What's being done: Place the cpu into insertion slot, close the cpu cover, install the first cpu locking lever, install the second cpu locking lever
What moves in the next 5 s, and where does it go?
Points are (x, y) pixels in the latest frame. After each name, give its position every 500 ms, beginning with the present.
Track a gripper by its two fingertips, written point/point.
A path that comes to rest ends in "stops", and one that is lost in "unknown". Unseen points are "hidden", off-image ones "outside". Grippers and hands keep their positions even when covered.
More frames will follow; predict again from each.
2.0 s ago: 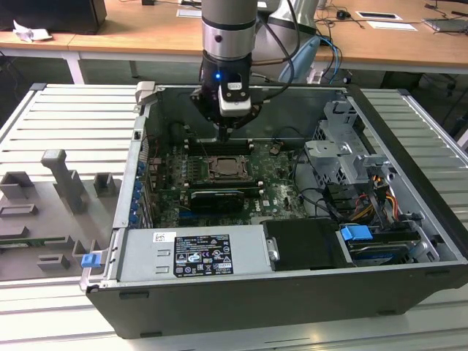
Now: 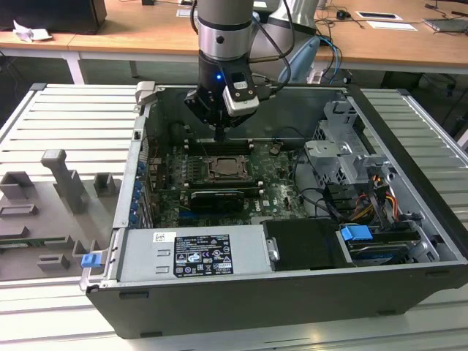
gripper: (220, 143)/(220, 143) (219, 143)/(219, 143) (217, 144)/(217, 144) (210, 144)/(210, 144) (207, 144)/(207, 144) (204, 144)/(204, 144) (202, 144)/(202, 144) (198, 145)/(198, 145) stops

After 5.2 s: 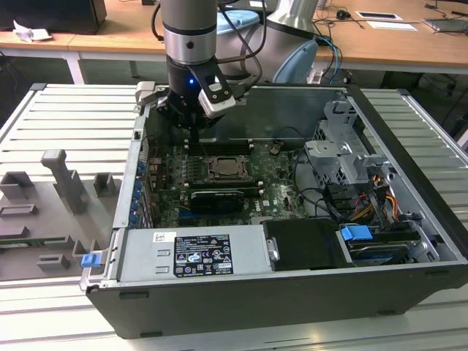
thin metal CPU locking lever: (203, 148) (203, 148) (203, 148) (203, 148) (203, 148) (203, 148) (204, 148) (205, 148) (206, 147) (208, 147) (213, 147)
gripper: (195, 146)/(195, 146) (195, 146)/(194, 146) (194, 146)/(194, 146) (193, 146)/(193, 146) (192, 146)/(192, 146) (191, 145)/(191, 145) (191, 144)/(191, 144) (193, 141)/(192, 141) (201, 141)/(201, 141) (203, 142)/(203, 142) (206, 142)/(206, 142)

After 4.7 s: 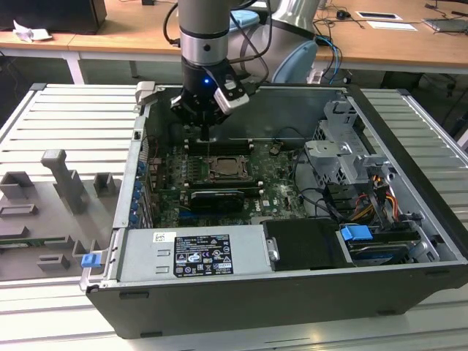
thin metal CPU locking lever: (209, 146) (215, 148) (221, 149) (223, 150) (223, 150) (223, 150) (223, 150) (223, 151) stops
gripper: (204, 142)/(204, 142) (208, 142)/(207, 142) (214, 143)/(214, 143) (218, 144)/(218, 144) (219, 144)/(219, 144) (221, 144)/(220, 144) (224, 146)/(223, 146) (227, 148)/(226, 148) (228, 149)/(228, 150) (230, 151)/(230, 151) (231, 153)/(231, 153)

